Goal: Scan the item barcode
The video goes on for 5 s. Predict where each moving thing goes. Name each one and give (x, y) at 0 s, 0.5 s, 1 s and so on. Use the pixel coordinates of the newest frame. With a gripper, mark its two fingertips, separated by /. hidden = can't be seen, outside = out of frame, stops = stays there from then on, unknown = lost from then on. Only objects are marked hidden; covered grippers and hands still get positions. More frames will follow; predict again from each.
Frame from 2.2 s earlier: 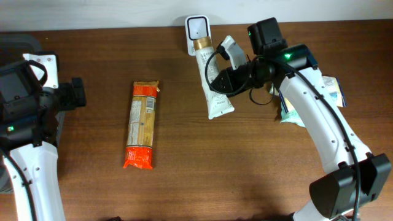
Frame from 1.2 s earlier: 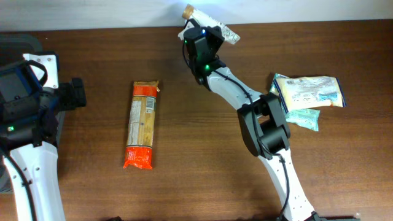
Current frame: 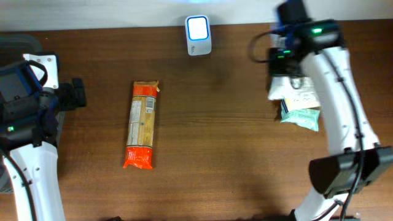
white tube with gold cap: (278, 66) (311, 100) stops
orange spaghetti packet: (142, 125) (142, 125) (142, 125) (142, 125) (141, 126) (204, 109) (208, 106) (211, 103) (214, 101) (203, 107) (200, 109)
right gripper: (270, 64)/(285, 63) (306, 90)/(319, 101) (238, 66)/(243, 54) (143, 122)/(144, 104) (142, 120)/(144, 108) (195, 112)/(208, 102) (201, 108)/(212, 99) (207, 104)/(216, 95) (212, 99)/(220, 92) (198, 120)/(208, 112) (193, 116)/(206, 108)

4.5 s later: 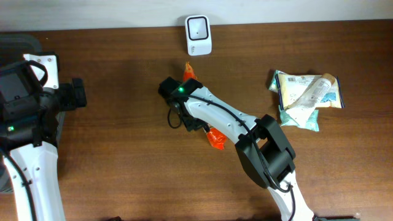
orange spaghetti packet: (203, 107) (200, 109) (200, 105) (201, 83) (206, 73) (225, 25) (220, 20) (215, 25) (214, 40) (242, 67) (303, 90)
right gripper: (198, 120)/(208, 112) (193, 116)/(206, 108) (195, 117)/(209, 109) (199, 100)/(208, 91) (203, 93)/(210, 85) (219, 32)/(231, 29) (216, 21)/(235, 21) (212, 27)/(231, 27) (213, 48)/(228, 45) (243, 82)/(253, 74) (301, 97)/(309, 87)

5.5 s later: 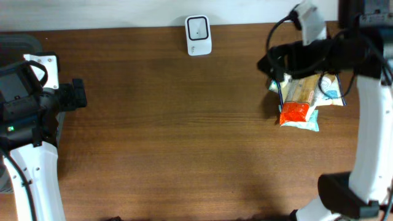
left gripper: (12, 82)/(77, 80) (12, 82)/(77, 80) (12, 82)/(77, 80) (12, 82)/(77, 80) (12, 82)/(77, 80) (19, 89)/(83, 87) (51, 121)/(107, 118) (81, 134)/(123, 132) (88, 140)/(127, 138) stops
right gripper: (270, 79)/(260, 63) (258, 96)/(239, 77) (251, 86)/(237, 56) (263, 131)/(300, 120) (260, 139)/(295, 128) stops

